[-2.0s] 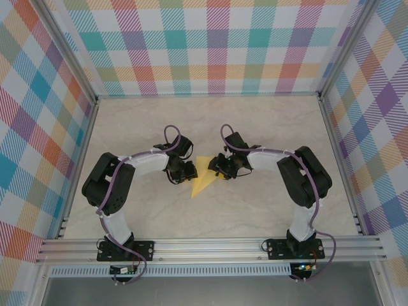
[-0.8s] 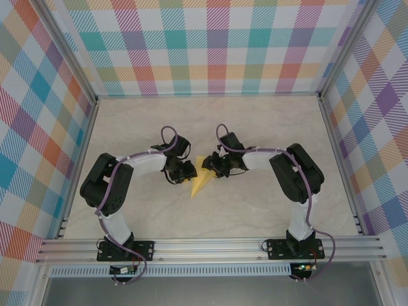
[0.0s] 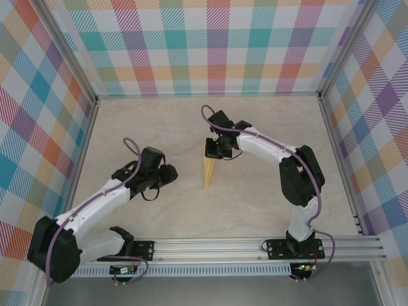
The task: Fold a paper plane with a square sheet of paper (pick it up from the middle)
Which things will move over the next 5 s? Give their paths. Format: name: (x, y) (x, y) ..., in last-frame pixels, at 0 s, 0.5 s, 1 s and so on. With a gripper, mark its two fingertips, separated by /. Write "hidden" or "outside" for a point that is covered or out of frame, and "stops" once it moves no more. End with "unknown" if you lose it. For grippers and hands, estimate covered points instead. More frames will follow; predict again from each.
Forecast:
yellow folded paper: (209, 163) (208, 176) (195, 185) (189, 185) (189, 184) (189, 184) (189, 184) (189, 184) (189, 181) stops
robot's left gripper: (167, 177)/(174, 174) (150, 185)/(159, 178) (147, 188)/(157, 181) (154, 191)/(165, 184) (160, 193)/(171, 186) (168, 192)/(179, 184) (175, 186)/(185, 177) (181, 181)/(186, 175) (183, 177)/(183, 177) (180, 174)/(181, 173) (180, 175)/(180, 174)
robot's right gripper: (209, 156)/(209, 156) (210, 167)/(212, 166) (180, 181)/(192, 178) (191, 178)/(195, 179) (188, 189)/(190, 190) (194, 191)/(196, 192) (195, 190)/(196, 191) (195, 190)/(197, 191) (196, 186)/(199, 188) (201, 181)/(208, 180) (191, 201)/(197, 193)

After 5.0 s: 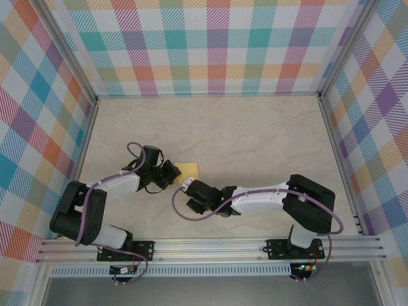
robot's left gripper: (180, 175)/(180, 174) (180, 175)/(180, 175) (179, 176)/(180, 175) (169, 181)/(178, 171) (162, 182)/(173, 169) (169, 183)/(180, 170) (178, 180)/(182, 177) (176, 179)/(176, 179) stops
robot's right gripper: (191, 201)/(197, 193) (191, 197)/(195, 190) (192, 194)/(194, 191) (196, 187)/(196, 187) (200, 190)/(200, 190) (202, 192)/(202, 191) stops

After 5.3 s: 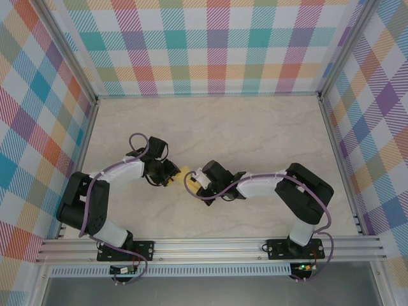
robot's left gripper: (173, 180)/(177, 174) (158, 180)/(170, 168) (163, 181)/(169, 174) (166, 180)/(173, 170) (174, 177)/(183, 167) (178, 177)/(180, 175) (178, 177)/(178, 177) (175, 180)/(178, 176) (163, 177)/(171, 168) (174, 179)/(180, 172) (194, 182)/(200, 177)

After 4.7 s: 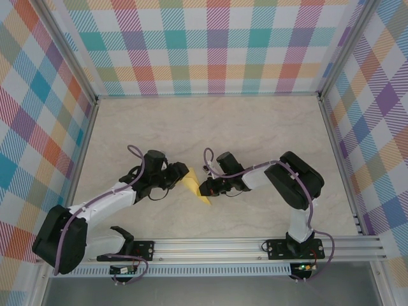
robot's left gripper: (182, 177)/(188, 171) (194, 183)/(200, 178) (193, 182)/(197, 178) (194, 181)/(194, 181) (194, 184)/(194, 184) (195, 185)/(195, 185) stops
robot's right gripper: (198, 194)/(198, 194) (198, 194)/(198, 194) (198, 194)/(198, 194) (198, 194)/(198, 194) (198, 194)/(198, 194) (199, 194)/(199, 194) (202, 198)/(204, 198) (204, 200)/(206, 200) (205, 200)/(208, 200) (204, 199)/(204, 199) (204, 203)/(204, 203)

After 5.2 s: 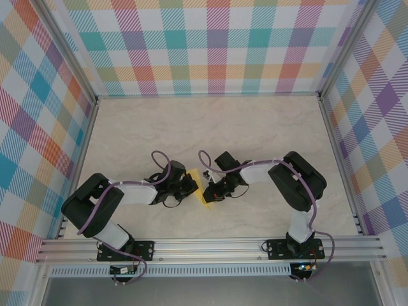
robot's left gripper: (196, 187)/(196, 187) (196, 187)/(196, 187) (196, 188)/(196, 188) (196, 188)/(196, 188) (196, 188)/(196, 188) (196, 188)/(196, 188) (195, 188)/(195, 188) (195, 188)/(195, 188) (195, 188)/(195, 188) (195, 187)/(195, 187) (188, 183)/(188, 183)
robot's right gripper: (204, 203)/(204, 203) (207, 207)/(207, 207) (207, 208)/(208, 208) (210, 210)/(211, 210) (215, 210)/(218, 210) (201, 200)/(201, 200) (207, 211)/(208, 211) (200, 196)/(200, 196) (203, 202)/(203, 202) stops

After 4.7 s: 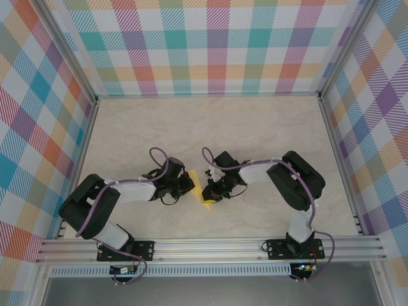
robot's left gripper: (192, 186)/(192, 186) (185, 179)/(185, 179) (169, 166)/(169, 166) (188, 176)/(188, 176) (191, 181)/(191, 181) (191, 181)/(191, 181) (191, 181)/(191, 181) (191, 181)/(191, 181) (182, 175)/(183, 175) (176, 161)/(177, 160) (183, 178)/(184, 177)
robot's right gripper: (203, 202)/(203, 202) (203, 203)/(203, 203) (203, 202)/(203, 202) (203, 202)/(203, 202) (203, 202)/(203, 202) (200, 203)/(200, 203) (212, 214)/(212, 214) (199, 199)/(199, 199) (202, 203)/(202, 203) stops

